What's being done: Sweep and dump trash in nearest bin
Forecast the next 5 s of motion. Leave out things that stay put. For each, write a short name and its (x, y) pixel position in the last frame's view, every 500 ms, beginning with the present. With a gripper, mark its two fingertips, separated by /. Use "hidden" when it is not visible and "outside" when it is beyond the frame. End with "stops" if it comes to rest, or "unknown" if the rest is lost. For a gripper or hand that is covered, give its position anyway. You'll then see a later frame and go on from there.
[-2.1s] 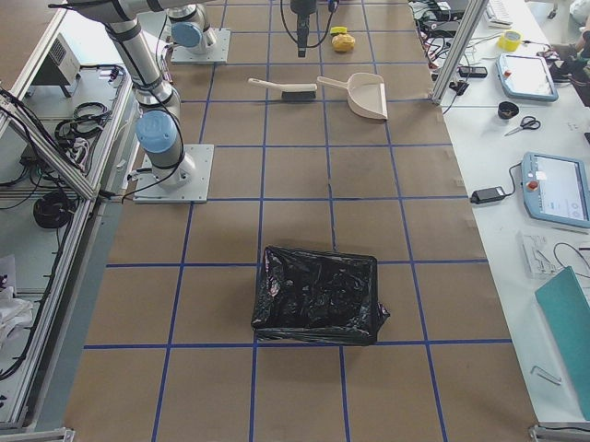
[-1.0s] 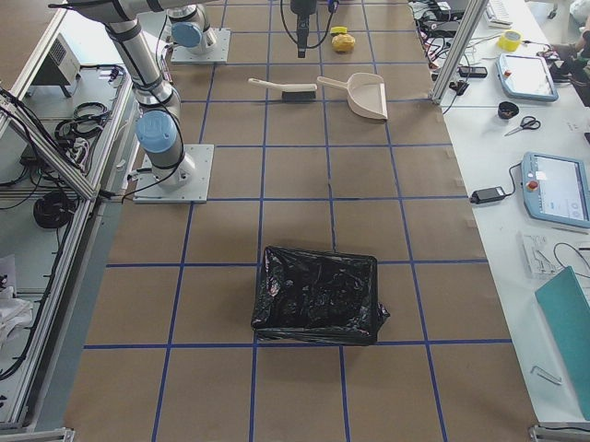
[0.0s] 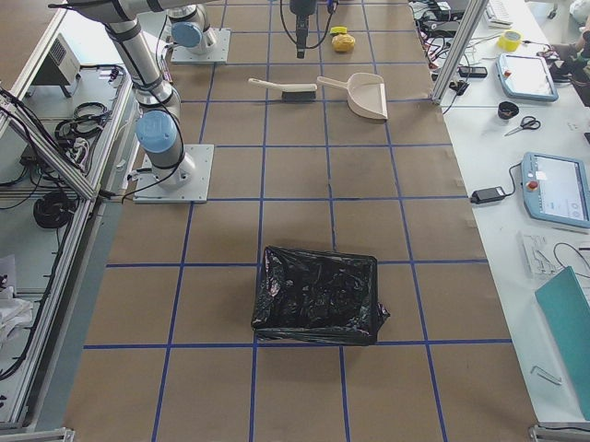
robot's left gripper: outside outside outside/(327, 4) (347, 10)/(347, 22) (348, 37)/(348, 49) (338, 54)/(338, 67) (328, 71)/(328, 83) (328, 78)/(327, 90) (330, 84)/(329, 95) stops
robot's right gripper: (301, 42)/(300, 58) (297, 44)/(296, 61) (277, 48)/(278, 62) (261, 64)/(258, 78) (256, 72)/(254, 83) (256, 78)/(254, 89) (254, 83)/(252, 92) (254, 85)/(253, 90) (254, 84)/(253, 88) stops

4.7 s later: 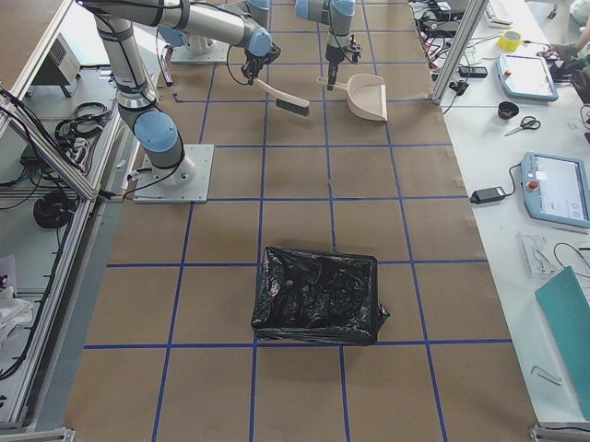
beige hand brush with black bristles: (286, 99) (286, 99) (288, 96) (291, 92) (298, 85) (309, 76) (319, 68) (329, 60) (331, 54) (333, 48) (334, 49)
beige dustpan: (364, 95) (365, 92) (366, 78) (366, 62) (362, 44) (352, 27) (346, 14) (341, 3) (341, 5) (341, 6) (340, 10)
robot's left gripper: (329, 86)/(329, 91) (327, 86)/(327, 91) (335, 69)/(334, 73) (339, 43)/(335, 47) (336, 26)/(331, 29) (331, 3)/(325, 5) outside outside outside outside outside
robot's right gripper: (254, 83)/(250, 86) (255, 82)/(251, 85) (257, 81)/(253, 84) (260, 77)/(256, 80) (267, 68)/(263, 71) (278, 59)/(274, 62) (290, 53)/(286, 56) (299, 46)/(296, 49) (305, 38)/(302, 41) stops

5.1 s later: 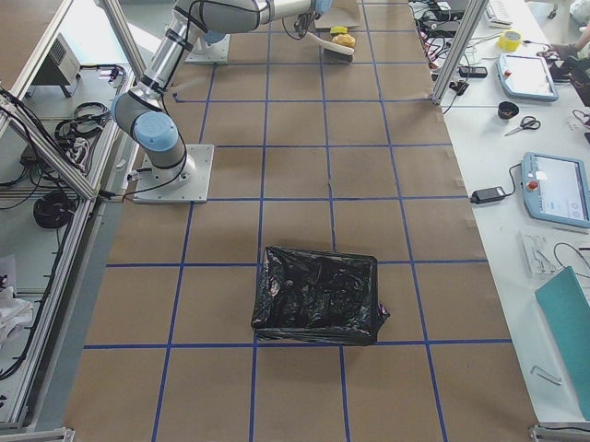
beige hand brush with black bristles: (334, 49) (335, 45) (336, 40) (335, 35) (333, 30) (332, 25) (329, 26) (324, 35) (317, 50) (306, 68) (300, 79)
yellow sponge: (338, 30) (338, 29) (338, 26) (337, 22) (335, 18) (333, 13) (332, 11) (332, 11) (333, 8) hidden hidden
yellow-brown potato-like lump: (342, 43) (342, 40) (342, 36) (340, 30) (336, 25) (332, 20) (330, 18) (329, 18) (331, 16) hidden hidden
small golden bread piece: (348, 40) (349, 38) (349, 35) (348, 30) (347, 26) (345, 22) (345, 20) (345, 20) (348, 16) hidden hidden
robot's right gripper: (303, 36)/(300, 39) (303, 36)/(300, 40) (301, 35)/(300, 38) (302, 35)/(301, 39) (303, 33)/(303, 37) (298, 27)/(299, 32) (294, 25)/(295, 29) (292, 31)/(292, 35) (281, 43)/(281, 47) (269, 62)/(269, 66) (259, 77)/(258, 81)

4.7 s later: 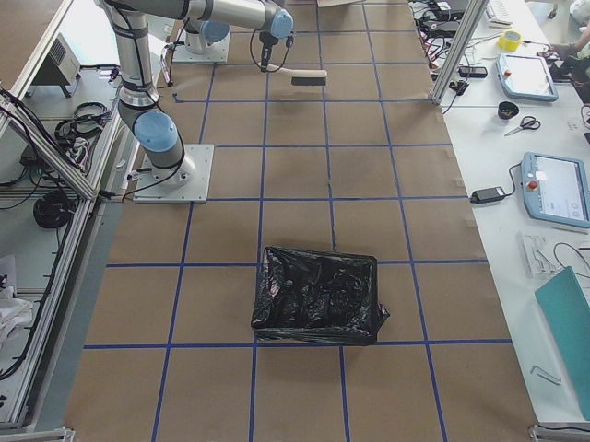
beige hand brush with black bristles: (301, 75) (299, 81) (297, 87) (294, 93) stops
robot's right gripper: (264, 69)/(263, 72) (258, 79)/(257, 83) (257, 80)/(256, 84) (257, 82)/(256, 86) (259, 81)/(257, 85) (257, 84)/(256, 88) (258, 84)/(257, 88) (261, 80)/(257, 89) (273, 69)/(270, 82) (283, 46)/(281, 61) (298, 39)/(298, 55)

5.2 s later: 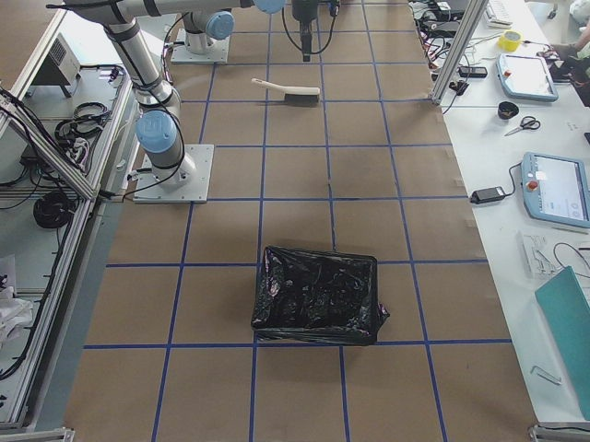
beige dustpan: hidden hidden hidden hidden (399, 8) (393, 27) (387, 46) (379, 63) (371, 78) (369, 82) (367, 85)
robot's left gripper: outside outside outside outside outside (364, 14)/(362, 19) (351, 38)/(350, 42) (338, 57)/(337, 60) (333, 67)/(333, 71) (331, 72)/(331, 76) (331, 75)/(331, 80)

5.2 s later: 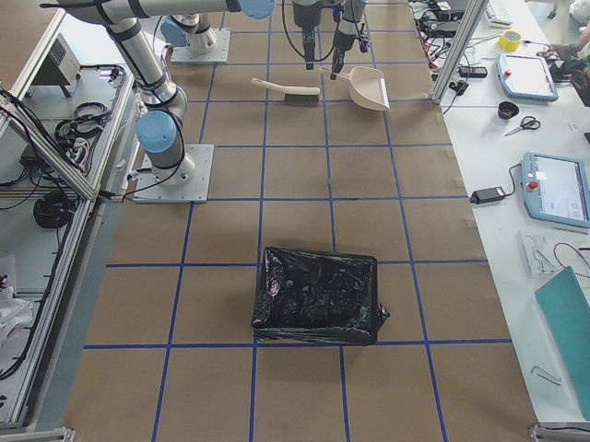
robot's left gripper: (331, 76)/(331, 81) (331, 79)/(331, 83) (334, 83)/(334, 87) (335, 79)/(335, 88) (338, 63)/(337, 76) (338, 42)/(339, 53) (332, 9)/(333, 23) outside outside outside outside

